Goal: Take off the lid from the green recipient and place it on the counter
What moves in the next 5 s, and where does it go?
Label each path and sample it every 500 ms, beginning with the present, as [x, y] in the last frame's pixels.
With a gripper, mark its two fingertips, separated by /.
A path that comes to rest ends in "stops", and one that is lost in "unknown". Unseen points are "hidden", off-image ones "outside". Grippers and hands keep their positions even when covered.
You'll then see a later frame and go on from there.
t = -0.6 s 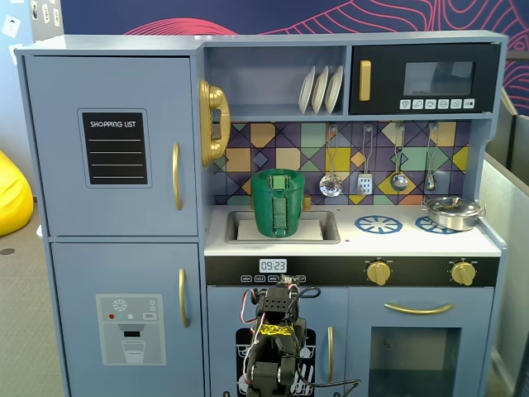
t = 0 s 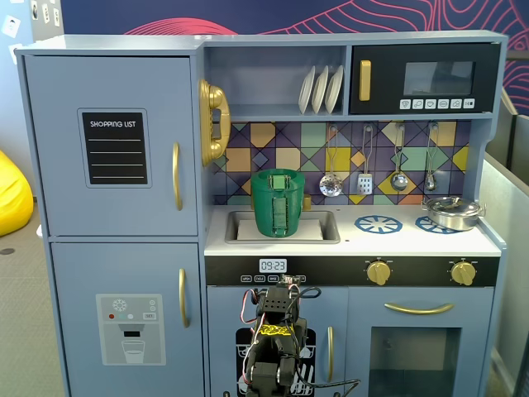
green plastic lid: [278, 179] [278, 179] [278, 179] [278, 179] [278, 179] [278, 179] [278, 179] [277, 177] [288, 167] [346, 170] [373, 216]
black robot gripper: [279, 291]/[283, 291] [266, 233]/[288, 234] [252, 176]/[293, 177] [252, 179]/[293, 178] [255, 181]/[293, 181] [263, 182]/[292, 182] [270, 183]/[290, 183] [270, 180]/[288, 180] [279, 172]/[297, 173] [331, 177]/[349, 179] [354, 220]/[373, 224]

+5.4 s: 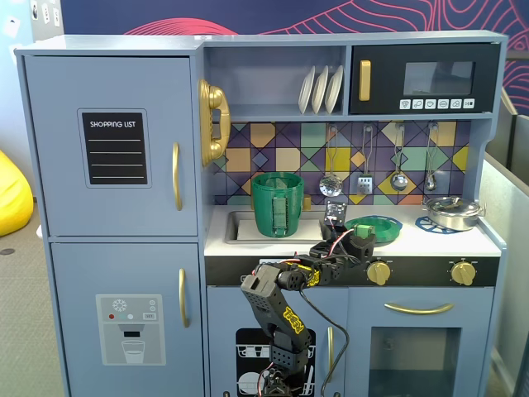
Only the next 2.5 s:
black robot gripper: [353, 232]/[373, 235] [348, 231]/[379, 231] [347, 197]/[368, 197] [301, 243]/[312, 244] [289, 267]/[297, 268] [278, 291]/[282, 291]

